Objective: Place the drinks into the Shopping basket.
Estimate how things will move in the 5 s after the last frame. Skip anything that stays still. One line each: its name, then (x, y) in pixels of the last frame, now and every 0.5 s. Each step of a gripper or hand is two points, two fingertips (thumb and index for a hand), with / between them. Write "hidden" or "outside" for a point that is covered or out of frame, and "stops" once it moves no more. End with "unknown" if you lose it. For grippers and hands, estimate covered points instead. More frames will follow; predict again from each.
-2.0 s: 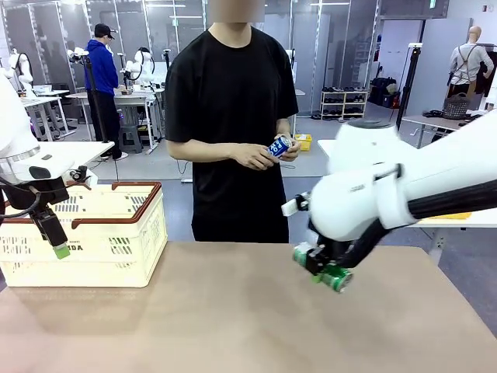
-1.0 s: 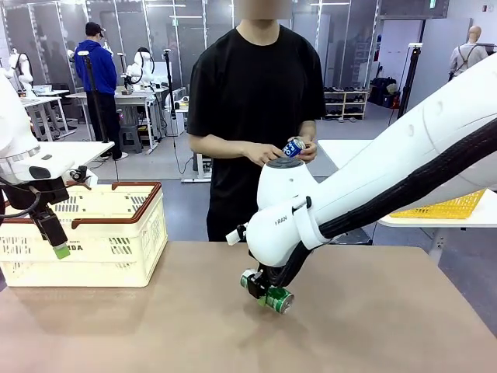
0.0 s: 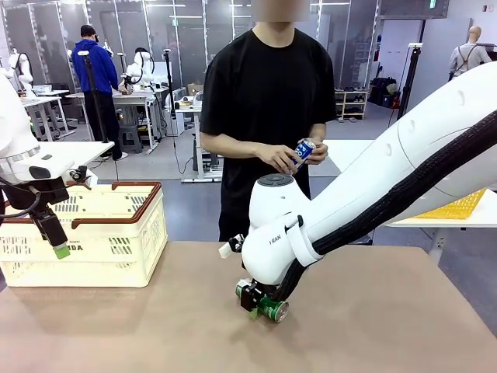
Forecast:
blue and white drink can: (301, 155) (291, 154) hidden (282, 158) (287, 163) (290, 164) (289, 171) (289, 183) (290, 220) (285, 269) (285, 269)
hand on the left: (293, 152)/(302, 162) (283, 151)/(293, 162) (273, 152)/(282, 163) (276, 153)/(285, 162) (280, 156)/(291, 166) (283, 157)/(294, 167) (282, 164)/(293, 175) (282, 176)/(292, 187) (281, 211)/(290, 224) (275, 251)/(280, 269) (266, 236)/(269, 248)
hand on the right: (300, 141)/(311, 152) (288, 141)/(301, 152) (284, 140)/(296, 150) (282, 138)/(295, 151) (297, 213)/(301, 222) (298, 211)/(303, 221) (298, 211)/(302, 221) (298, 211)/(301, 221) (299, 208)/(301, 217) (301, 204)/(302, 212) (309, 201)/(312, 210)
robot's left gripper: (62, 256)/(51, 238) (62, 256)/(51, 238) (62, 256)/(51, 238) (62, 256)/(51, 238) (62, 256)/(51, 238) (62, 256)/(51, 238) (73, 253)/(64, 234) (116, 256)/(117, 230) (179, 251)/(182, 226) (210, 263)/(215, 240) (195, 256)/(201, 234)
robot's right gripper: (273, 293)/(251, 314) (277, 280)/(256, 304) (285, 251)/(265, 277) (348, 244)/(332, 273) (408, 246)/(396, 275) (420, 250)/(408, 279) stops

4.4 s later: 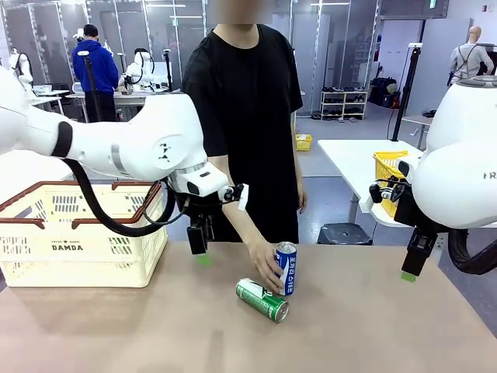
blue drink can: hidden hidden hidden hidden hidden (406, 139) (305, 166) (273, 166) (261, 164) (250, 165) (248, 165)
hand on the left: (277, 254)/(283, 274) (268, 239)/(271, 252) (260, 227)/(262, 236) (253, 228)/(254, 238) (238, 227)/(238, 238) (243, 230)/(245, 240) (276, 173)/(287, 186) (268, 167)/(280, 175) (256, 166)/(266, 174) (244, 167)/(254, 175) (240, 168)/(250, 177)
hand on the right: (299, 204)/(301, 213) (308, 202)/(310, 210) (329, 190)/(333, 196) (389, 152)/(401, 151) (404, 155)/(418, 155) (398, 128)/(419, 115) (306, 149)/(318, 159) (274, 151)/(287, 161) (264, 149)/(273, 162) (252, 150)/(260, 163) (248, 151)/(258, 163)
robot's left gripper: (207, 261)/(211, 238) (204, 258)/(209, 236) (141, 269)/(151, 244) (127, 272)/(137, 245) (128, 272)/(137, 245) (161, 268)/(176, 240) (217, 272)/(237, 246) (232, 276)/(255, 251) (233, 278)/(256, 254) (241, 293)/(266, 270) (238, 299)/(264, 278)

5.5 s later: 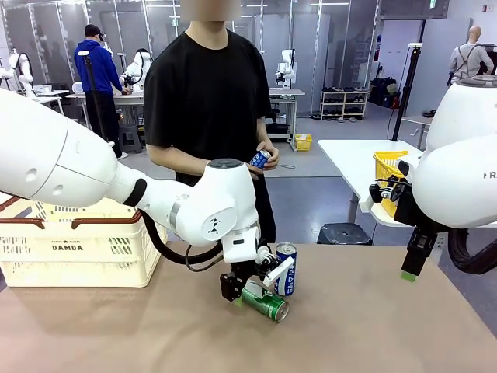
green drink can: (262, 300) (261, 302) (258, 305) (256, 307) (256, 307) (256, 295) (231, 257) (224, 258) (213, 247) (174, 213) (125, 187)
blue drink can: (257, 163) (272, 162) (287, 162) (301, 162) (316, 162) (314, 162) (303, 163) (287, 164) (272, 163) (260, 161) (255, 161)
hand on the left: (251, 166)/(262, 173) (266, 164)/(277, 171) (280, 163)/(291, 171) (295, 163)/(306, 171) (309, 163)/(320, 171) (306, 162)/(317, 172) (295, 162)/(305, 173) (280, 162)/(289, 173) (265, 160)/(274, 172) (254, 158)/(262, 171) (248, 156)/(257, 170)
hand on the right: (258, 148)/(269, 160) (273, 148)/(283, 159) (288, 148)/(298, 159) (303, 148)/(313, 159) (318, 148)/(328, 159) (316, 148)/(324, 162) (305, 149)/(312, 163) (289, 151)/(296, 165) (275, 148)/(282, 163) (266, 147)/(270, 162) (261, 146)/(266, 162)
robot's left gripper: (242, 302)/(265, 279) (242, 310)/(266, 288) (242, 316)/(263, 294) (248, 312)/(258, 301) (250, 310)/(256, 304) (247, 305)/(259, 290) (225, 268)/(237, 254) (216, 267)/(229, 254) (212, 263)/(224, 249) (169, 220)/(179, 206) (117, 197)/(125, 184)

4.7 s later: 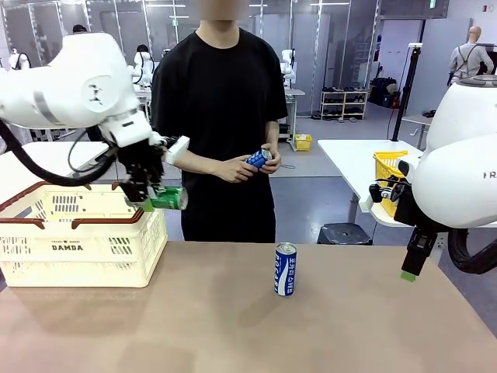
green drink can: (156, 197) (109, 184) (89, 182) (88, 184) (70, 186) (78, 191) (85, 198) hidden hidden hidden hidden
blue drink can: (256, 161) (258, 160) (271, 156) (286, 153) (305, 152) (319, 154) (323, 154) (317, 155) (310, 156) (300, 158) (293, 159)
hand on the left: (250, 156)/(258, 170) (251, 156)/(260, 169) (265, 153)/(275, 164) (279, 151)/(290, 161) (298, 150)/(309, 160) (311, 151)/(322, 161) (315, 153)/(325, 160) (308, 154)/(318, 161) (301, 156)/(311, 162) (291, 158)/(301, 164) (284, 159)/(294, 165)
hand on the right: (262, 147)/(266, 162) (263, 146)/(269, 161) (274, 145)/(282, 158) (281, 145)/(293, 158) (301, 145)/(312, 157) (315, 145)/(326, 158) (318, 145)/(330, 158) (311, 148)/(324, 159) (303, 150)/(317, 159) (292, 153)/(306, 163) (285, 153)/(299, 164)
robot's left gripper: (148, 207)/(158, 193) (102, 194)/(109, 181) (86, 195)/(94, 181) (88, 196)/(96, 182) (66, 197)/(76, 186) (75, 201)/(85, 191) (79, 210)/(89, 201) (78, 227)/(88, 217) (80, 238)/(90, 229) (82, 248)/(92, 239) (84, 256)/(94, 248)

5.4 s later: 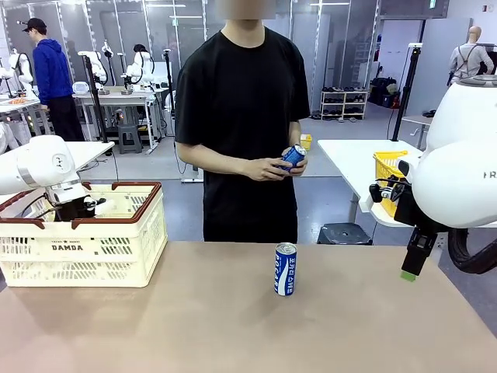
blue drink can: (291, 159) (297, 158) (303, 157) (306, 156) (307, 155) (302, 157) (298, 159) (301, 158) (307, 157) stops
hand on the left: (282, 159)/(292, 165) (288, 158)/(297, 163) (294, 157)/(303, 162) (296, 155)/(305, 161) (297, 153)/(305, 160) (291, 155)/(299, 162) (287, 157)/(294, 164) (289, 156)/(297, 163) (295, 154)/(303, 162) stops
hand on the right: (283, 153)/(297, 164) (290, 152)/(303, 163) (296, 150)/(309, 162) (298, 149)/(312, 161) (299, 148)/(312, 160) (294, 151)/(308, 163) (290, 153)/(303, 166) (292, 152)/(305, 166) (299, 150)/(312, 164) stops
robot's left gripper: (82, 259)/(93, 252) (79, 260)/(89, 253) (79, 260)/(89, 253) (76, 259)/(91, 249) (75, 253)/(90, 243) (76, 256)/(91, 246) (74, 240)/(89, 229) (68, 213)/(86, 200) (52, 200)/(74, 184) (38, 250)/(66, 229) (32, 285)/(68, 262)

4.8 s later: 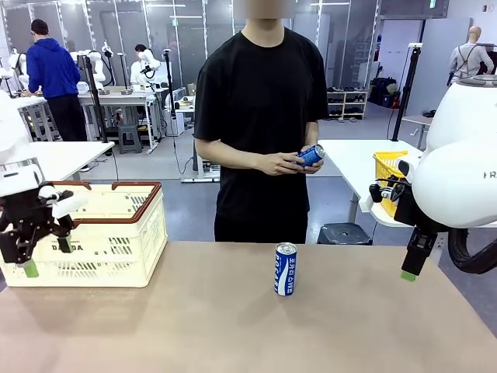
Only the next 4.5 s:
blue drink can: (309, 157) (307, 157) (306, 157) (306, 157) (309, 160) (324, 177) (332, 193) (344, 230) (357, 271) (357, 271)
hand on the left: (297, 153)/(304, 161) (294, 154)/(301, 161) (293, 154)/(301, 161) (293, 154)/(301, 161) (288, 162)/(292, 172) (230, 214)/(229, 223) (208, 223)/(206, 233) (205, 220)/(202, 229) (203, 216)/(200, 225) (221, 215)/(217, 224)
hand on the right: (301, 150)/(313, 165) (299, 150)/(311, 165) (299, 150)/(310, 165) (299, 150)/(310, 165) (303, 151)/(316, 165) (318, 167)/(335, 177) (324, 183)/(344, 193) (334, 220)/(357, 227) (345, 262)/(372, 266) (318, 221)/(328, 231)
robot's left gripper: (34, 276)/(67, 253) (30, 288)/(68, 266) (32, 284)/(69, 263) (47, 274)/(83, 252) (105, 250)/(134, 229) (169, 232)/(187, 212) (170, 229)/(187, 209) (213, 235)/(227, 213) (256, 241)/(267, 219) (255, 239)/(265, 216)

